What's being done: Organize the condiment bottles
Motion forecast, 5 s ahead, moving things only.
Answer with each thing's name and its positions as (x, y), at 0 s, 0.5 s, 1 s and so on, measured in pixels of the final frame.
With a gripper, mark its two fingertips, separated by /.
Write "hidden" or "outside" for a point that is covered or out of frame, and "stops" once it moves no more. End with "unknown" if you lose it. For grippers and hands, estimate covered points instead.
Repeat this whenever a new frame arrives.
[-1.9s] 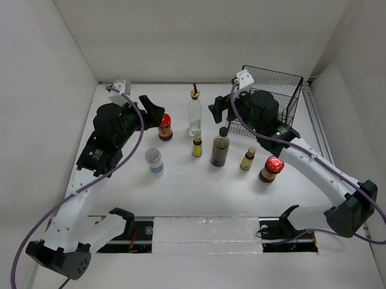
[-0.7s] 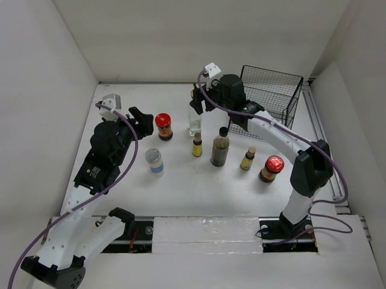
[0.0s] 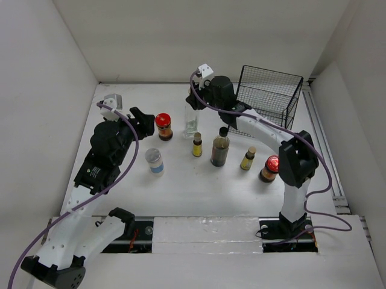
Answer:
clear glass bottle with gold spout: (192, 113) (201, 85) (247, 62) (263, 55) (260, 58) (260, 57) (261, 58) (256, 63) (253, 80) (255, 83) (256, 86)
robot's right gripper: (186, 99)/(192, 95) (202, 64)/(209, 61) (263, 20)/(272, 19) (269, 25)/(277, 24) (264, 31)/(271, 31) (262, 32)/(270, 32) (263, 33)/(270, 33) (258, 38)/(266, 37) (252, 59)/(259, 58) (259, 67)/(266, 67) (255, 59)/(273, 60)

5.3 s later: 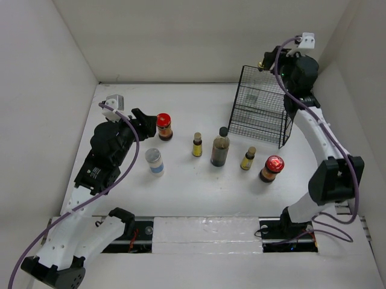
dark sauce bottle with black cap: (220, 149) (220, 149) (220, 149) (217, 150) (228, 126) (257, 97) (287, 74) (286, 70) (280, 77) (271, 93) (270, 94)
robot's right gripper: (266, 53)/(281, 53) (239, 120)/(252, 114) (217, 145)/(230, 134) (214, 130)/(220, 127) (220, 111)/(227, 107) (279, 57)/(287, 57) (300, 39)/(308, 41) (299, 37)/(307, 39) (295, 39)/(303, 41) (277, 69)/(285, 70) (273, 67)/(287, 70)

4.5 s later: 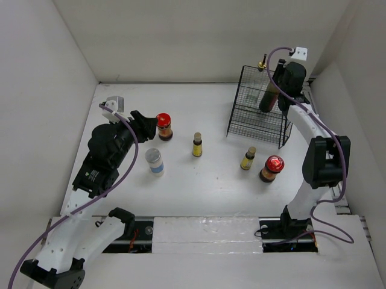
blue-label shaker with silver lid: (154, 162) (154, 162) (154, 162) (154, 162) (154, 162) (162, 155) (206, 116) (249, 88) (252, 99) (248, 108) (248, 108)
robot's left gripper: (143, 119)/(156, 118) (143, 120)/(156, 118) (143, 120)/(156, 118) (115, 124)/(132, 116) (110, 125)/(128, 115) (109, 126)/(128, 116) (111, 126)/(129, 117) (113, 126)/(132, 117) (115, 124)/(134, 116) (118, 124)/(137, 116) (120, 124)/(139, 117)
robot's right gripper: (277, 70)/(285, 71) (273, 66)/(287, 69) (272, 64)/(272, 64) (175, 144)/(184, 132) (150, 165)/(159, 148) (149, 161)/(156, 150) (212, 89)/(224, 83) (253, 80)/(267, 80) (246, 93)/(259, 93) (241, 95)/(257, 95) (260, 100)/(267, 100)

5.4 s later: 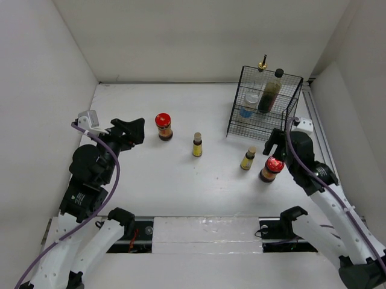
red-lid sauce jar: (271, 169) (271, 169) (274, 148) (279, 113) (277, 97) (274, 99) (266, 109) (263, 111) stops
robot's left gripper: (123, 124)/(143, 118) (116, 126)/(134, 122) (115, 126)/(134, 122) (119, 125)/(138, 120) (122, 124)/(141, 119) (125, 123)/(144, 117) (126, 123)/(145, 117) (126, 123)/(145, 118) (121, 123)/(141, 117) (115, 125)/(135, 117) (117, 125)/(136, 117)
robot's right gripper: (267, 143)/(286, 148) (263, 160)/(285, 166) (267, 161)/(284, 166) (279, 99)/(298, 104) (275, 83)/(291, 87) (271, 85)/(286, 88) (262, 101)/(277, 103) (260, 96)/(280, 100) (213, 90)/(216, 89) (157, 132)/(171, 119) (158, 128)/(172, 116)

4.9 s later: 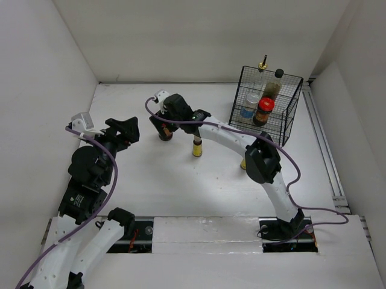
red-lid sauce jar: (164, 127) (162, 126) (186, 114) (269, 85) (289, 96) (292, 98) (288, 105) (280, 112) stops
robot's right gripper: (159, 130)/(174, 118) (154, 123)/(165, 114) (177, 96)/(188, 91) (266, 65)/(281, 65) (292, 77)/(308, 81) (295, 81)/(311, 86) (290, 90)/(305, 94) (278, 101)/(293, 105) (279, 93)/(300, 98) (203, 124)/(218, 115) (193, 142)/(202, 136)

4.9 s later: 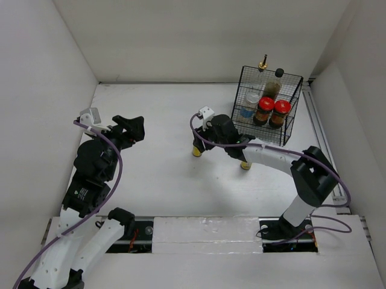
small yellow-label bottle: (197, 146) (200, 140) (250, 104) (250, 118) (247, 122) stops
small yellow-label bottle: (248, 159) (248, 159) (248, 159) (248, 159) (248, 159) (248, 159) (249, 158) (255, 149) (273, 125) (272, 123) (270, 124)
robot's left gripper: (122, 123)/(142, 116) (124, 123)/(143, 116) (124, 123)/(144, 116) (125, 123)/(145, 116) (125, 123)/(145, 116) (125, 123)/(144, 117) (126, 123)/(145, 117) (126, 123)/(146, 117) (128, 123)/(147, 117) (129, 122)/(149, 117) (130, 123)/(150, 117)
robot's right gripper: (193, 144)/(202, 137) (196, 133)/(202, 129) (250, 96)/(257, 95) (247, 112)/(254, 112) (240, 113)/(259, 111) (248, 138)/(268, 137) (245, 154)/(256, 154) (256, 137)/(264, 137) (282, 110)/(289, 111) (272, 117)/(279, 118) (265, 114)/(285, 118)

